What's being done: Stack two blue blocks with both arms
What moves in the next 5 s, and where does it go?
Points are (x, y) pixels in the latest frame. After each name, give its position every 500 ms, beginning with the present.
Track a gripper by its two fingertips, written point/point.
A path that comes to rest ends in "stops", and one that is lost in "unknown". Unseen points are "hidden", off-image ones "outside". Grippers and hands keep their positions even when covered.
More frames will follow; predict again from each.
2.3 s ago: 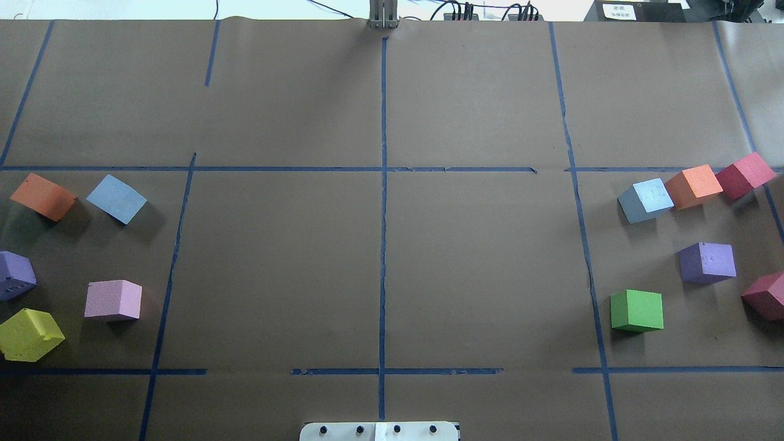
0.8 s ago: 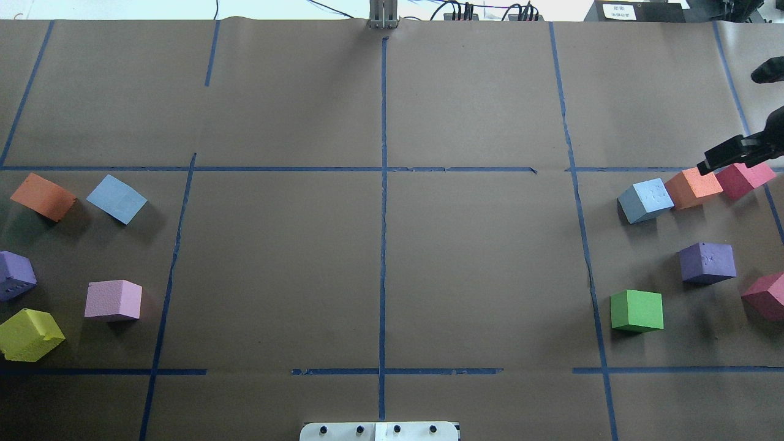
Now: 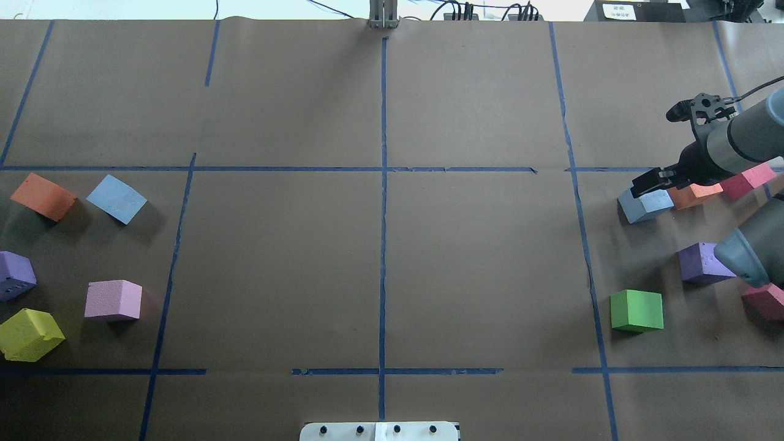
light blue block: (646, 201) (646, 201) (598, 195) (518, 186) (438, 179) (387, 200) (382, 207) stops
robot's right gripper: (632, 194)/(672, 186) (629, 207)/(669, 199) (626, 206)/(652, 200) (557, 182)/(582, 180) (424, 184)/(450, 185) (368, 206)/(394, 208) (353, 202)/(398, 205) (366, 163)/(415, 168) (498, 127)/(549, 124) (684, 140)/(729, 124) outside

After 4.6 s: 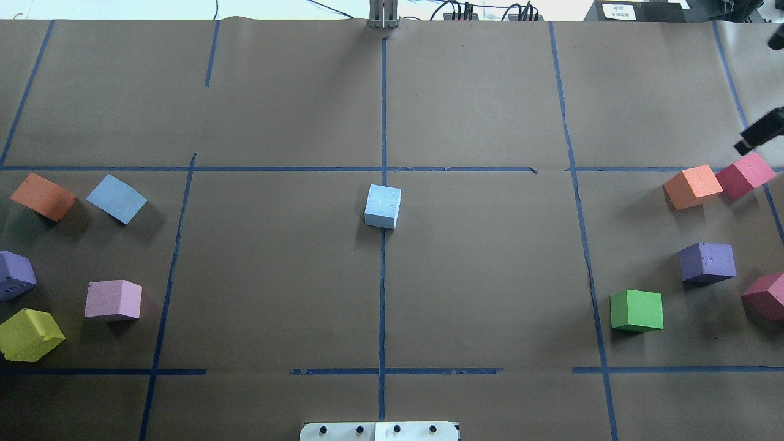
light blue block: (116, 198) (116, 198) (116, 198) (116, 198) (118, 196) (124, 190) (130, 184) (224, 176) (331, 170) (371, 185) (382, 192)
robot's left gripper: outside outside (53, 163)/(90, 179) (91, 171)/(124, 188) (95, 183)/(128, 200) (100, 195)/(131, 211) (118, 192)/(138, 202) (199, 164)/(223, 169) (326, 173)/(352, 176) (369, 189)/(396, 192) (371, 197)/(398, 200)
robot's right gripper: (741, 152)/(783, 133) outside outside stops

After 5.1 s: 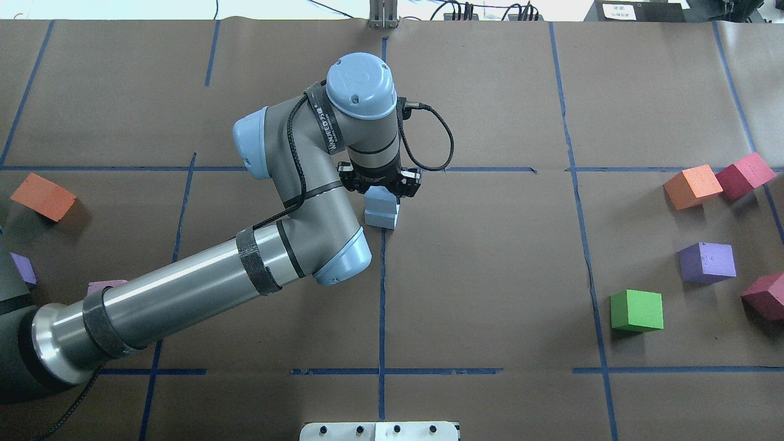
robot's left gripper: (371, 197)/(397, 200) (361, 195)/(403, 200) (359, 186)/(407, 191) (271, 174)/(319, 184) (71, 141)/(112, 164) outside outside outside stops

